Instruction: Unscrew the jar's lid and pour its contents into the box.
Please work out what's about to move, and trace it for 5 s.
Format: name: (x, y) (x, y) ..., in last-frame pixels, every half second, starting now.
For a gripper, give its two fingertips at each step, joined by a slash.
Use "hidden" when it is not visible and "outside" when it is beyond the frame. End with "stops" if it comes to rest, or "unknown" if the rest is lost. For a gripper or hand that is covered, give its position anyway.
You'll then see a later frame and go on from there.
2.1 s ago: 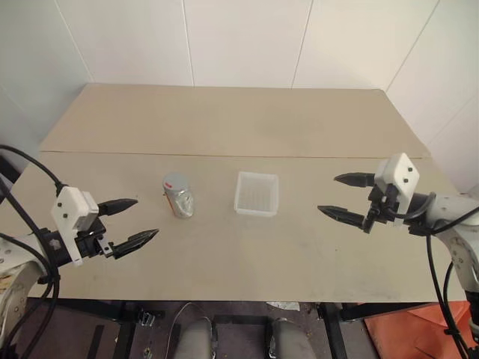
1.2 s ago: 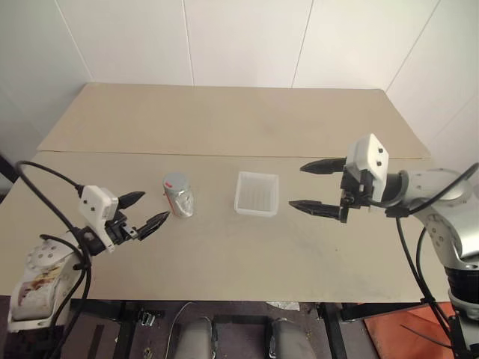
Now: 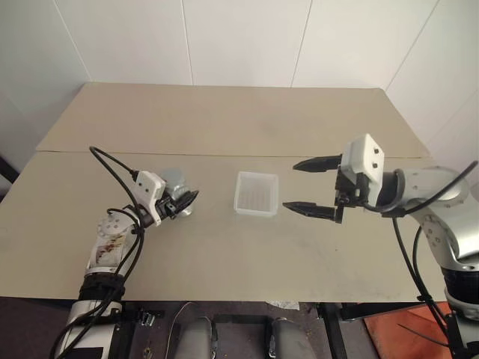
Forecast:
silver jar: (177, 194) (182, 181) (202, 178) (204, 176) (205, 187) (197, 181) (202, 176) (195, 175) (189, 175) (199, 170) (198, 170)
gray lid with red mark: (171, 178) (177, 162) (197, 155) (199, 154) (200, 165) (192, 160) (199, 155) (192, 153) (185, 152) (195, 148) (195, 148)
left gripper: (182, 178)/(199, 191) (200, 168)/(208, 185) (221, 167)/(228, 186) (223, 168)/(229, 189) (226, 185)/(230, 209) (222, 174)/(221, 197) (223, 167)/(227, 188) (218, 167)/(220, 187) (214, 167)/(215, 186) (219, 162)/(225, 180) (219, 162)/(225, 181)
right gripper: (293, 168)/(282, 203) (252, 133)/(238, 171) (204, 130)/(190, 162) (191, 141)/(186, 169) (190, 151)/(204, 185) (214, 138)/(212, 175) (203, 132)/(184, 164) (224, 127)/(204, 153) (251, 118)/(230, 144) (206, 116)/(186, 151) (192, 126)/(171, 156)

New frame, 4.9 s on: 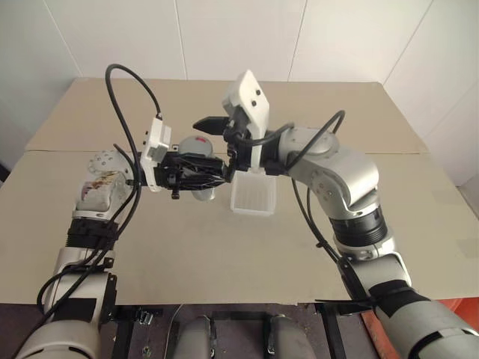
silver jar: (199, 171) (194, 169) (189, 168) (190, 169) (192, 169) (196, 164) (203, 156) (217, 145) (217, 135) (216, 125) (204, 160)
gray lid with red mark: (195, 149) (190, 147) (185, 147) (186, 148) (189, 148) (214, 158) (279, 188) (318, 208) (320, 209) stops
left gripper: (220, 162)/(225, 181) (217, 161)/(221, 180) (214, 159)/(217, 179) (216, 161)/(217, 180) (218, 161)/(220, 180) (218, 156)/(221, 174) (219, 145)/(225, 160) (226, 131)/(232, 141) (223, 127)/(231, 125) (221, 122)/(231, 109) (203, 149)/(222, 160)
right gripper: (192, 126)/(171, 156) (206, 124)/(185, 154) (222, 121)/(201, 152) (210, 132)/(195, 166) (191, 131)/(175, 161) (215, 146)/(200, 167) (286, 175)/(266, 191) (323, 168)/(301, 186) (311, 166)/(292, 184) (299, 163)/(283, 183) (294, 157)/(277, 177)

